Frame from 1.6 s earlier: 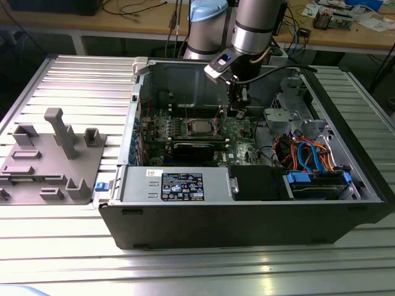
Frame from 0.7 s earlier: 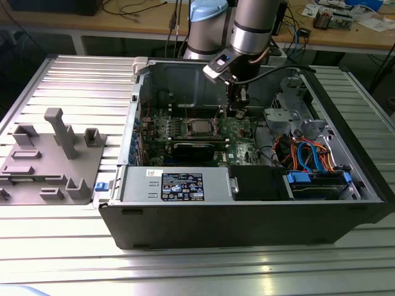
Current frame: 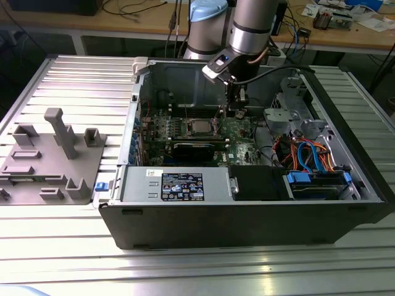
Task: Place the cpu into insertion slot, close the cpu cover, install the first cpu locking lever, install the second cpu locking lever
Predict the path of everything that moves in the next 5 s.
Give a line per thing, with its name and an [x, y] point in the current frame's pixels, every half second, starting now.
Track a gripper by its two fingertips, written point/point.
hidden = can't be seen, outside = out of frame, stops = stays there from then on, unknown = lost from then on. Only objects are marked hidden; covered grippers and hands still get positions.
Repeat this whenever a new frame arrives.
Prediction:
metal CPU socket cover: [219, 120] [219, 120] [219, 120] [219, 119] [219, 119] [218, 119] [218, 119] [218, 119] [217, 119] [217, 119] [206, 124]
gripper: [229, 116]/[229, 115] [228, 116]/[228, 116] [228, 116]/[228, 116] [228, 116]/[227, 116] [227, 116]/[227, 116] [226, 116]/[226, 116] [226, 116]/[226, 116] [225, 116]/[225, 116] [224, 116]/[224, 116] [223, 116]/[223, 116] [220, 117]/[220, 117]

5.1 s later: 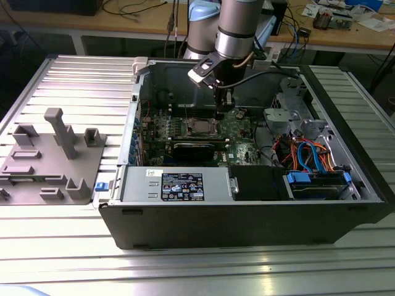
gripper: [217, 118]/[217, 118] [216, 119]/[216, 119] [215, 119]/[215, 119] [213, 119]/[213, 119] [212, 120]/[212, 119] [211, 120]/[211, 120] [210, 120]/[210, 120] [209, 120]/[209, 120] stops

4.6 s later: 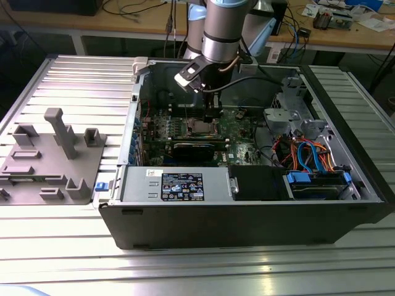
gripper: [207, 121]/[207, 121] [206, 121]/[206, 121] [205, 122]/[205, 122] [204, 122]/[204, 122] [200, 124]/[200, 123] [197, 125]/[197, 125] [196, 126]/[196, 126] [194, 127]/[194, 127] [195, 127]/[195, 127] [198, 127]/[198, 127] [200, 127]/[200, 127]

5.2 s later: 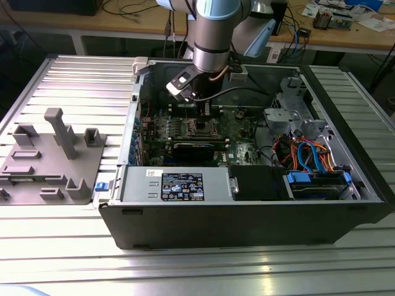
gripper: [200, 127]/[200, 127] [201, 126]/[201, 126] [202, 126]/[202, 125] [203, 125]/[203, 125] [203, 124]/[203, 124] [203, 121]/[203, 121] stops

